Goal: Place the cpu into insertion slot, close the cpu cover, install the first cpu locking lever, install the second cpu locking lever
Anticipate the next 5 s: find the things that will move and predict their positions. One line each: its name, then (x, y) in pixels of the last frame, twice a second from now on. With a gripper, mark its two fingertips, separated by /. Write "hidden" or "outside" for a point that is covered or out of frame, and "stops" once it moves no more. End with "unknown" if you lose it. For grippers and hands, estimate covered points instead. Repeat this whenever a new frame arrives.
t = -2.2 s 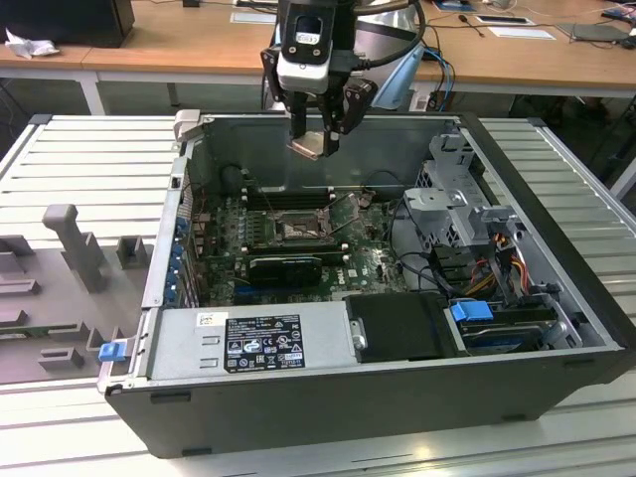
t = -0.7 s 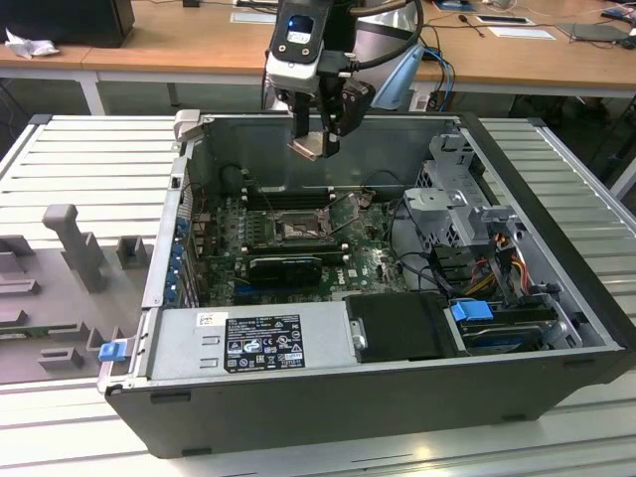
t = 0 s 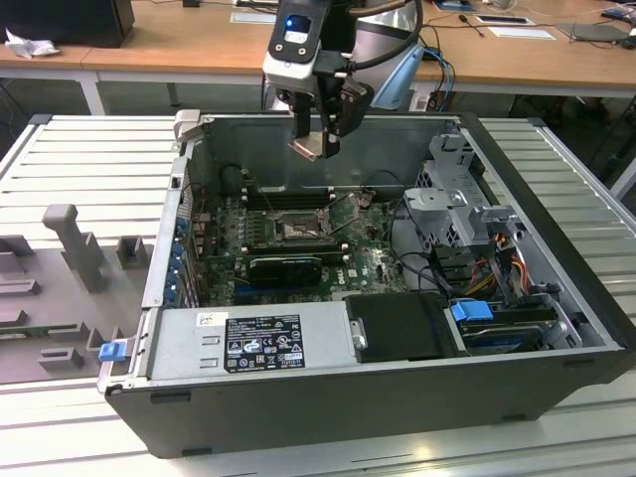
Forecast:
silver CPU chip: (313, 145) (313, 145) (313, 145) (314, 146) (314, 147) (315, 149) (316, 150) (316, 152) (317, 153) stops
gripper: (328, 156)/(305, 140) (328, 157)/(305, 140) (328, 157)/(307, 140) (328, 158)/(308, 140) (327, 159)/(310, 140) (327, 160)/(311, 141) (326, 163)/(311, 144) (326, 165)/(313, 145) (324, 166)/(315, 146) stops

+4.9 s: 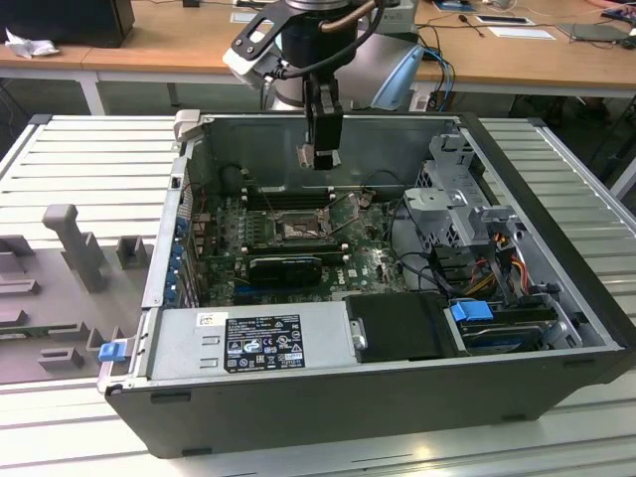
silver CPU chip: (318, 157) (318, 159) (318, 161) (318, 163) (318, 166) (318, 168) (318, 170) (317, 170) (316, 172) (315, 174) (314, 177)
gripper: (323, 170)/(318, 149) (322, 172)/(318, 151) (321, 173)/(319, 152) (320, 177)/(318, 156) (321, 180)/(318, 158) (320, 182)/(318, 161) (320, 183)/(318, 162) (320, 183)/(318, 162) (320, 184)/(318, 162) (319, 185)/(317, 164) (313, 192)/(311, 171)

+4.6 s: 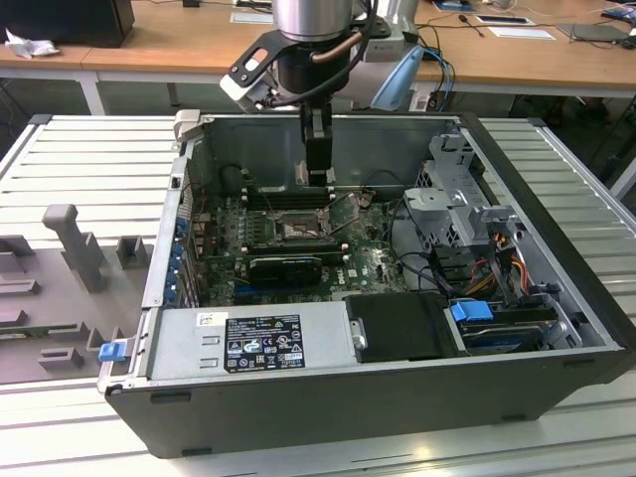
silver CPU chip: (315, 174) (314, 178) (313, 182) (311, 186) (310, 190) (310, 194) (309, 197) (309, 200) (308, 203) (307, 206) (307, 209)
gripper: (318, 186)/(316, 164) (313, 194)/(311, 173) (313, 198)/(311, 177) (312, 200)/(310, 179) (312, 203)/(310, 182) (312, 205)/(310, 184) (312, 208)/(309, 187) (310, 214)/(308, 193) (310, 220)/(308, 199) stops

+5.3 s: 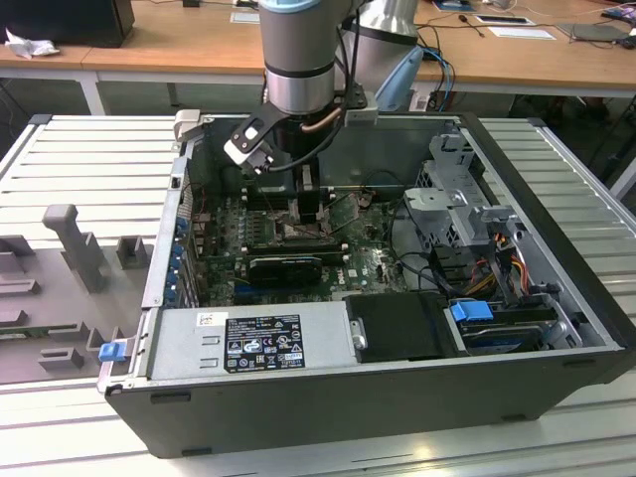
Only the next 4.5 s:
silver CPU chip: (306, 211) (305, 213) (303, 216) (302, 218) (300, 221) stops
gripper: (308, 223)/(306, 203) (307, 225)/(306, 205) (307, 228)/(305, 208) (304, 231)/(302, 211) (302, 235)/(300, 215) stops

